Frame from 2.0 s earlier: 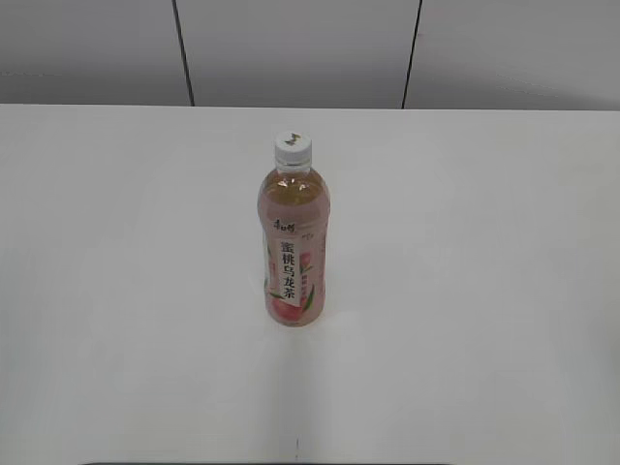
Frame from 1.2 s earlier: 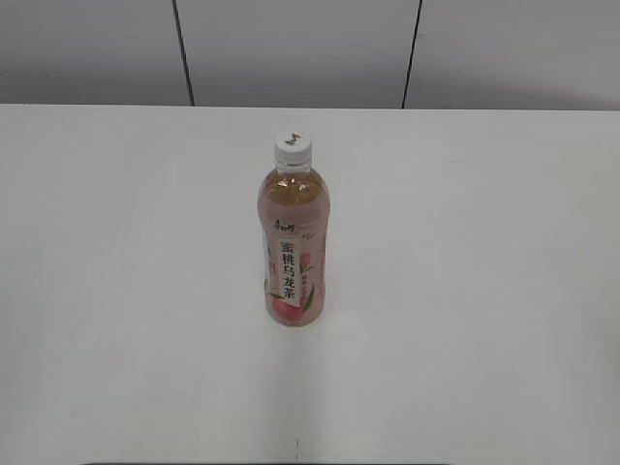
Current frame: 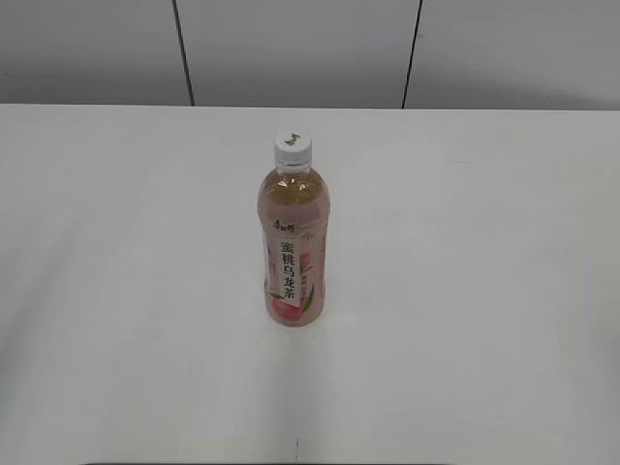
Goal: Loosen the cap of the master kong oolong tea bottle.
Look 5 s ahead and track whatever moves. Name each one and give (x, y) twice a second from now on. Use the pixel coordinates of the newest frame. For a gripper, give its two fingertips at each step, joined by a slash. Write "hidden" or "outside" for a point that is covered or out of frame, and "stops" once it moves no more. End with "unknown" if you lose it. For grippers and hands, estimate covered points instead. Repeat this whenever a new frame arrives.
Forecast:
pink oolong tea bottle: (294, 239) (294, 239) (294, 239) (294, 239) (294, 239) (298, 243) (293, 239) (282, 231) (280, 224) (281, 217) (285, 220)
white bottle cap: (294, 147) (294, 147) (294, 147) (294, 147) (294, 147) (298, 152) (298, 154) (293, 151) (297, 147) (303, 143) (308, 147)
robot's left gripper: outside outside/(32, 191) (156, 210)/(198, 245) (230, 270)/(262, 308) (268, 210)/(302, 246) (305, 203)/(329, 231) (308, 211)/(331, 242) (289, 197)/(310, 232) (295, 194)/(315, 230) (292, 183)/(312, 221) (302, 189)/(320, 229)
robot's right gripper: outside outside outside outside outside outside outside outside outside (551, 168)/(573, 172) (411, 145)/(440, 154)

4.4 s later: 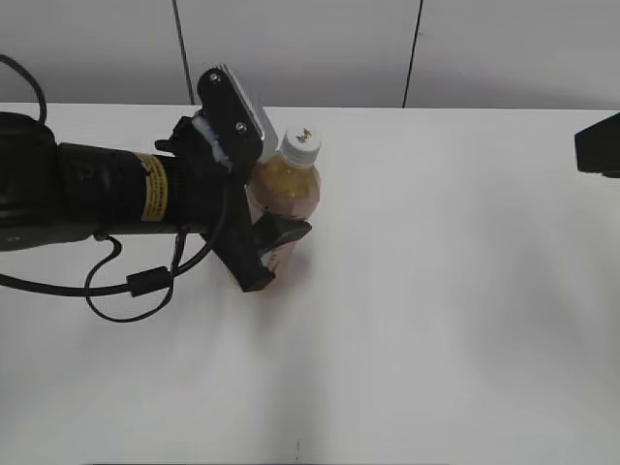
pink oolong tea bottle: (280, 217) (285, 219) (290, 222) (293, 223) (293, 223) (293, 223) (292, 223) (292, 223) stops
white bottle cap: (302, 142) (307, 146) (312, 150) (315, 152) (316, 153) (316, 153) (317, 153) (321, 155) stops
robot's left gripper: (289, 183)/(309, 220) (301, 189)/(320, 229) stops
robot's right gripper: (560, 165)/(582, 168) (422, 144)/(450, 153) (347, 127)/(379, 137) (322, 144)/(355, 154) (317, 143)/(364, 155) (296, 144)/(346, 157) (300, 159)/(347, 167) (307, 159)/(339, 163) (310, 163)/(338, 160) (320, 167)/(340, 155) (329, 170)/(334, 149)

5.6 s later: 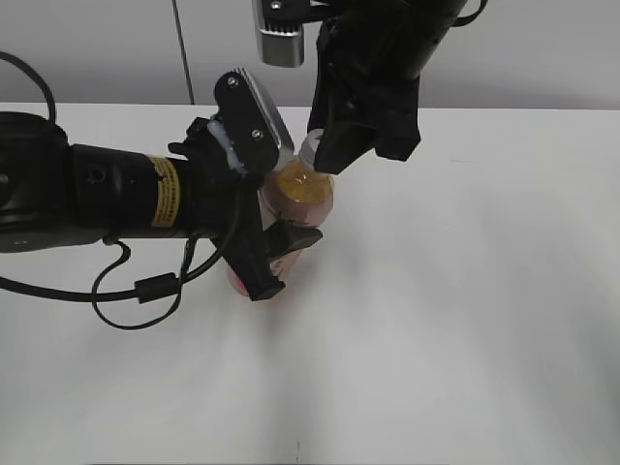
pink oolong tea bottle: (284, 220) (284, 219) (281, 216) (284, 212) (292, 206) (293, 208) (291, 211) (297, 208) (303, 204) stops
white bottle cap: (319, 147) (317, 144) (317, 138) (320, 133) (326, 129) (324, 136) (318, 143) (322, 139) (328, 135) stops
robot's left gripper: (301, 189)/(320, 228) (300, 188)/(319, 227) (296, 185)/(316, 223) (297, 182)/(318, 220) (306, 174)/(326, 213) (301, 181)/(320, 221) (301, 181)/(320, 221) (310, 177)/(329, 217) (316, 174)/(335, 215) stops
robot's right gripper: (329, 163)/(322, 138) (333, 156)/(310, 132) (330, 143)/(300, 128) (332, 136)/(301, 124) (340, 127)/(308, 114) (355, 132)/(301, 100) (353, 138)/(338, 87) (334, 135)/(383, 125) (308, 100)/(367, 113) (295, 121)/(352, 134) (303, 123)/(343, 133)

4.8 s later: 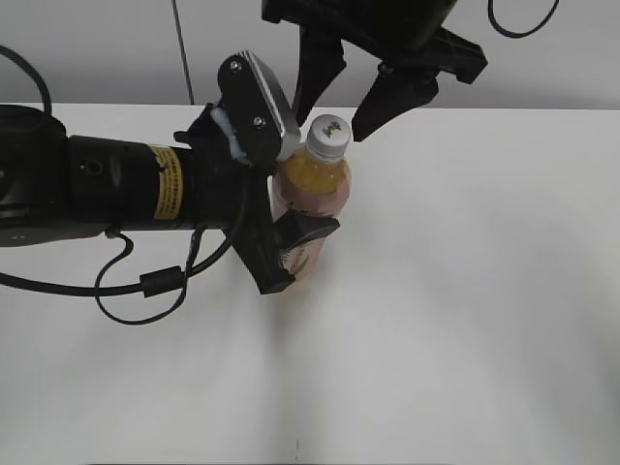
pink oolong tea bottle: (304, 203) (303, 204) (301, 206) (300, 207) (298, 208) (298, 205) (307, 203) (313, 199) (309, 205) (303, 223) (303, 238)
white bottle cap: (329, 135) (329, 136) (332, 138) (334, 136) (335, 133) (336, 124) (345, 82) (391, 74) (451, 122) (466, 236) (447, 289)
robot's left gripper: (316, 174)/(335, 216) (316, 175)/(335, 216) (315, 176)/(333, 217) (316, 179)/(334, 220) (314, 177)/(333, 218) (312, 176)/(332, 216) (318, 175)/(337, 216) (319, 165)/(344, 200) (309, 166)/(339, 194) (306, 186)/(334, 215) (307, 201)/(334, 231)
robot's right gripper: (300, 122)/(349, 133) (305, 133)/(342, 141) (310, 141)/(339, 138) (327, 151)/(333, 128) (341, 151)/(320, 125) (345, 144)/(312, 128) (351, 103)/(320, 84) (398, 102)/(381, 75) (430, 130)/(439, 114) (447, 255)/(458, 242) (433, 298)/(446, 286)

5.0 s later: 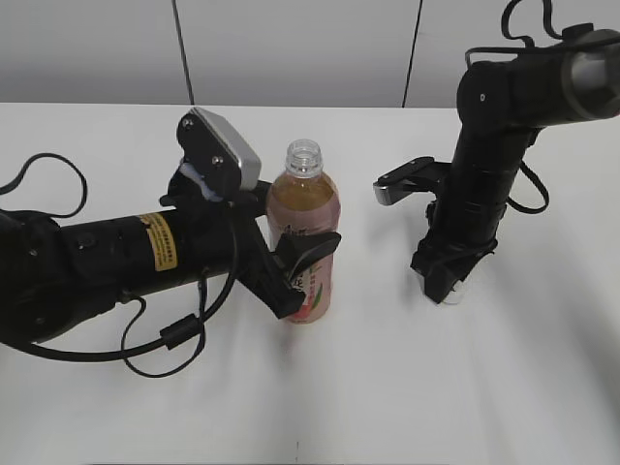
robot's left gripper: (307, 201)/(334, 231) (307, 201)/(334, 231) (309, 187)/(341, 223) (272, 216)/(307, 250) (150, 223)/(192, 239) (33, 162)/(83, 161) outside/(5, 161) outside/(4, 164) outside/(7, 180) outside outside
robot's right gripper: (434, 297)/(447, 285) (418, 298)/(447, 277) (415, 299)/(445, 278) (417, 282)/(449, 261) (444, 257)/(484, 240) (497, 256)/(546, 244) (528, 288)/(581, 274) (604, 234)/outside outside outside outside

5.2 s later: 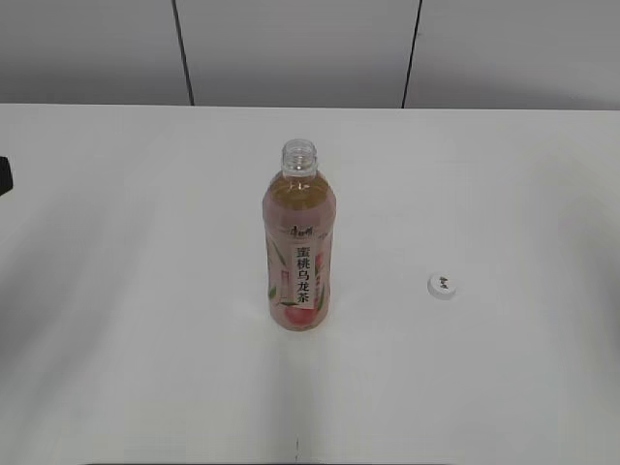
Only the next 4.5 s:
robot's left gripper: outside outside/(4, 172) outside outside outside outside outside stops

